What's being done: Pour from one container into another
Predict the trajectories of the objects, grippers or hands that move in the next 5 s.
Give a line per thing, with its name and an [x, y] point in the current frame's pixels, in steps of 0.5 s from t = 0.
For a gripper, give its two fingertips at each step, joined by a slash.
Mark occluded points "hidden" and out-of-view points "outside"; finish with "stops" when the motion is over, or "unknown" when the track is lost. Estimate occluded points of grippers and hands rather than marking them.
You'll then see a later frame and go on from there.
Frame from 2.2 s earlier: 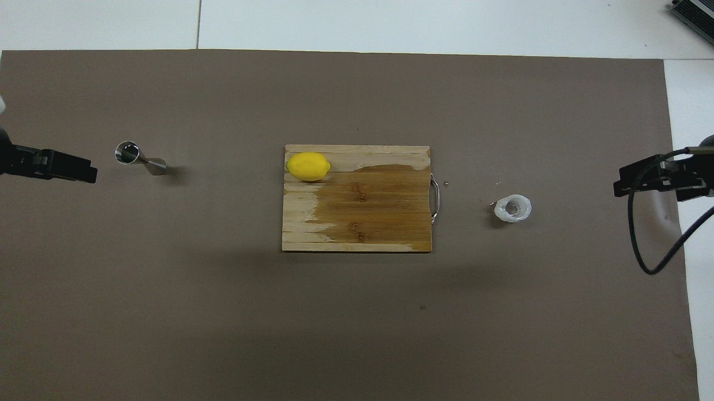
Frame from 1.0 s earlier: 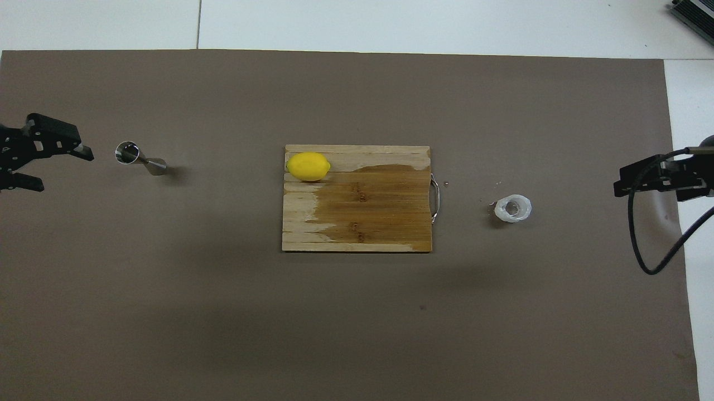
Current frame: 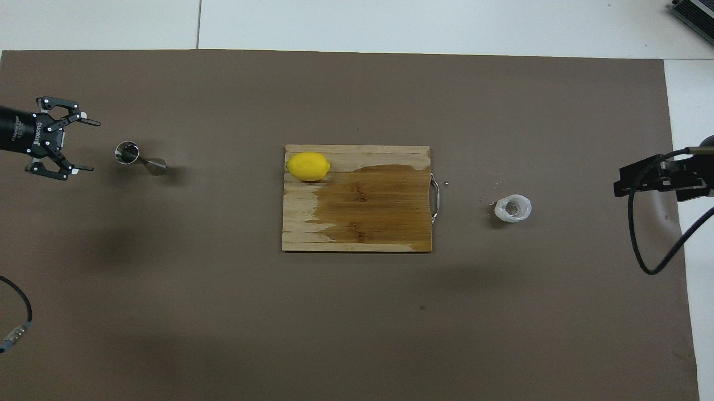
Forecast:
steel jigger: [141, 159] [141, 159] [141, 159] [141, 159] [141, 159] [141, 142] [178, 137] [285, 138] [322, 148] [336, 158] [347, 169]
robot's left gripper: [94, 126]/[88, 167] [115, 139]/[121, 176] [128, 150]/[140, 184] [135, 143]/[150, 177] [142, 146]/[147, 155] [149, 136]/[153, 145] [222, 127]/[228, 136] [296, 137]/[301, 147] [329, 148]/[334, 159] [345, 154]/[349, 165] [337, 161]/[338, 174]

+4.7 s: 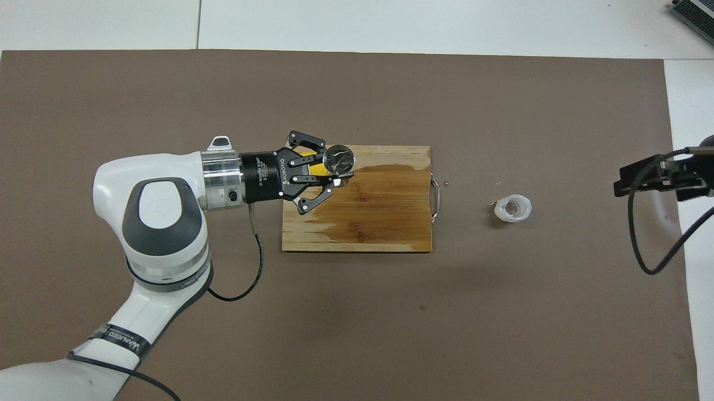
steel jigger: [340, 163] [352, 175] [359, 182] [360, 181] [362, 182] [364, 185] [363, 189] stops
robot's left gripper: [344, 159]/[346, 171] [356, 172]/[358, 184] [369, 177]/[371, 187] [364, 177]/[367, 186] [369, 178]/[372, 187] [367, 181]/[371, 192] [358, 171]/[371, 207] [360, 164]/[374, 204] [361, 154]/[377, 196] [363, 160]/[368, 209] [321, 179]/[299, 220]
robot's right gripper: [678, 194]/[619, 190] [678, 194]/[619, 190] [678, 194]/[619, 190] [678, 194]/[619, 190] [684, 215]/[625, 210] [694, 218]/[634, 216] [688, 180]/[641, 203] [643, 171]/[620, 212] [605, 181]/[599, 225] [568, 185]/[566, 226] [530, 193]/[527, 231]

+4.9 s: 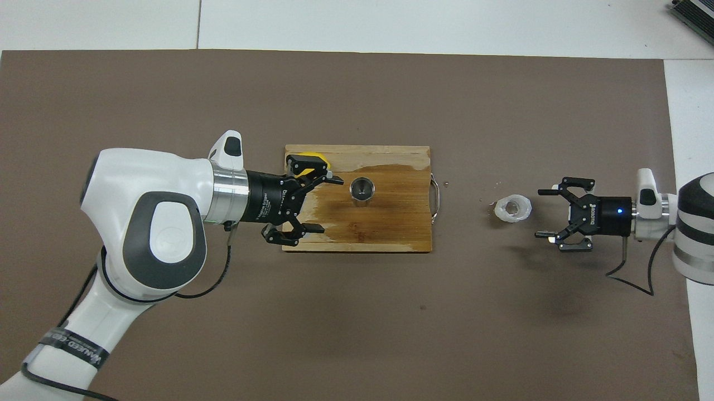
small clear cup: [512, 208] [512, 208] [512, 208] [501, 198] [473, 171] [415, 178] [395, 190] [397, 182] hidden hidden hidden
robot's left gripper: [338, 179]/[323, 224] [294, 181]/[256, 204] [248, 184]/[201, 185] [156, 185]/[104, 179] [84, 169]/[21, 165] [84, 169]/[20, 164] [89, 178]/[27, 173] stops
robot's right gripper: [539, 192]/[536, 231] [513, 189]/[509, 227] [508, 193]/[506, 224] [497, 186]/[494, 206] [446, 158]/[440, 179] [415, 167]/[411, 190] [399, 182]/[397, 205] [406, 168]/[405, 192] [397, 169]/[395, 193] [389, 173]/[389, 197] [389, 173]/[389, 197]

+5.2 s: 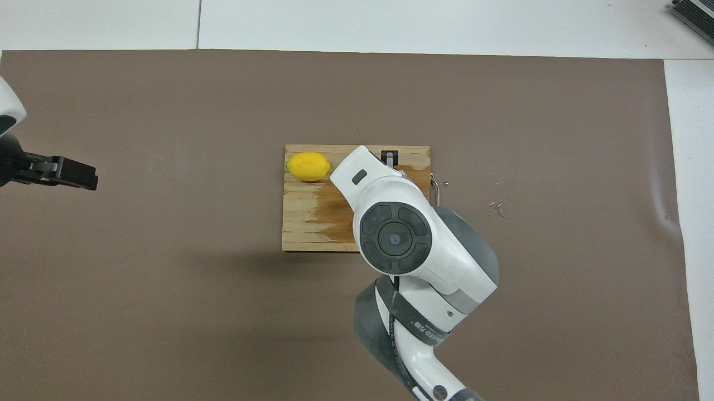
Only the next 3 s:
small clear cup: hidden hidden [410, 165] [466, 179] [513, 208] [513, 219] [512, 221]
robot's right gripper: [388, 171]/[388, 195] [391, 158]/[388, 182] [418, 149]/[413, 173] [464, 168]/[460, 191] [510, 193]/[507, 214] [512, 191]/[508, 228] [530, 183]/[522, 226]

